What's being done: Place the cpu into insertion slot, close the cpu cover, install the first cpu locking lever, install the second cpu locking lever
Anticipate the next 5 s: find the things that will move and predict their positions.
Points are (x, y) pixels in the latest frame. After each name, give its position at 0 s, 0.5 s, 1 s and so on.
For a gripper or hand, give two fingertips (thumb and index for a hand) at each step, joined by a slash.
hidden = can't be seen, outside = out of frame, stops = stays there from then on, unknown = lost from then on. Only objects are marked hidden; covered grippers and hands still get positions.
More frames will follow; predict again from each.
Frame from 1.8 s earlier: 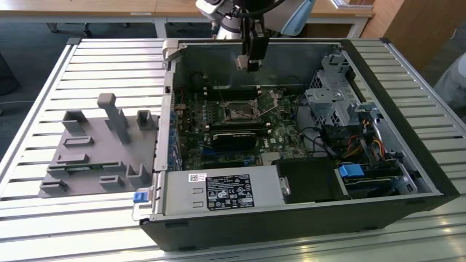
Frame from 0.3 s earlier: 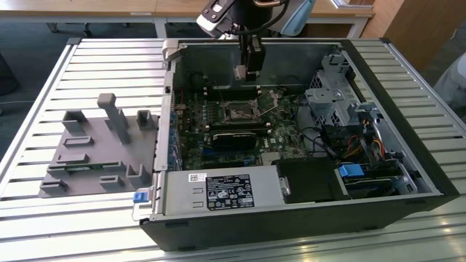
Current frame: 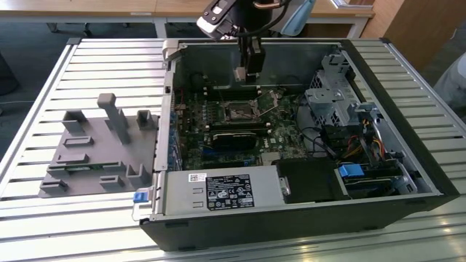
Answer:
silver CPU chip: (242, 74) (242, 77) (242, 79) (241, 82) (241, 84) (241, 86) (240, 87) (240, 88) (240, 89) stops
gripper: (252, 97)/(247, 83) (251, 100)/(247, 86) (251, 102)/(246, 88) (251, 104)/(246, 90) (250, 106)/(245, 92) (250, 107)/(245, 93) (250, 108)/(245, 94) (249, 109)/(245, 95) (249, 110)/(245, 96) (249, 112)/(245, 98) (248, 114)/(244, 101)

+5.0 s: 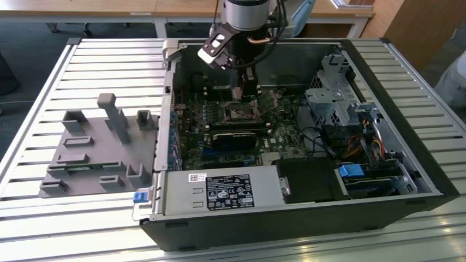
silver CPU chip: (240, 92) (239, 95) (239, 97) (239, 99) (238, 100) (238, 101) (238, 103) (237, 104) stops
gripper: (248, 114)/(244, 101) (248, 117)/(244, 103) (248, 118)/(244, 105) (247, 120)/(244, 106) (247, 121)/(243, 107) (247, 122)/(243, 108) (247, 123)/(243, 110) stops

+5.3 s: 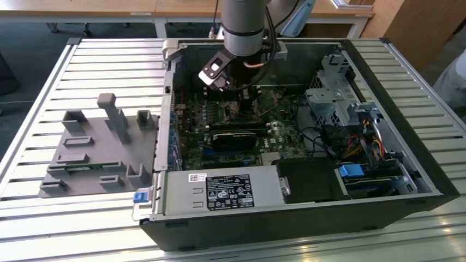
human hand: outside outside outside outside outside outside (452, 59)/(448, 58) (448, 62)/(441, 61) (443, 65)/(435, 63) stops

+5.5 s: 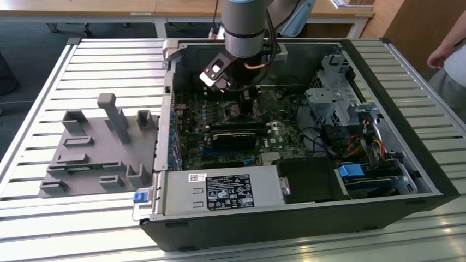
gripper: (247, 128)/(243, 113) (247, 126)/(243, 111) (246, 123)/(244, 114) (245, 121)/(244, 117) (245, 119)/(245, 118) (245, 118)/(245, 118) (245, 118)/(245, 118) (245, 118)/(245, 118) (245, 116)/(245, 116) stops

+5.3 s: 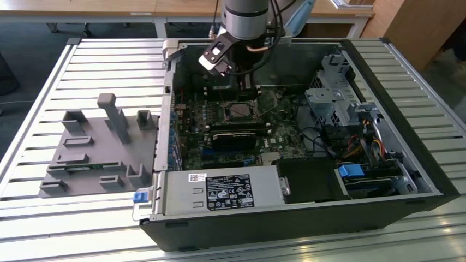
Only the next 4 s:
gripper: (245, 112)/(245, 112) (245, 109)/(245, 108) (246, 103)/(246, 103) (246, 98)/(246, 98) (246, 99)/(246, 99) (247, 102)/(247, 101) (248, 104)/(248, 104) (254, 104)/(254, 104) (259, 102)/(259, 102)

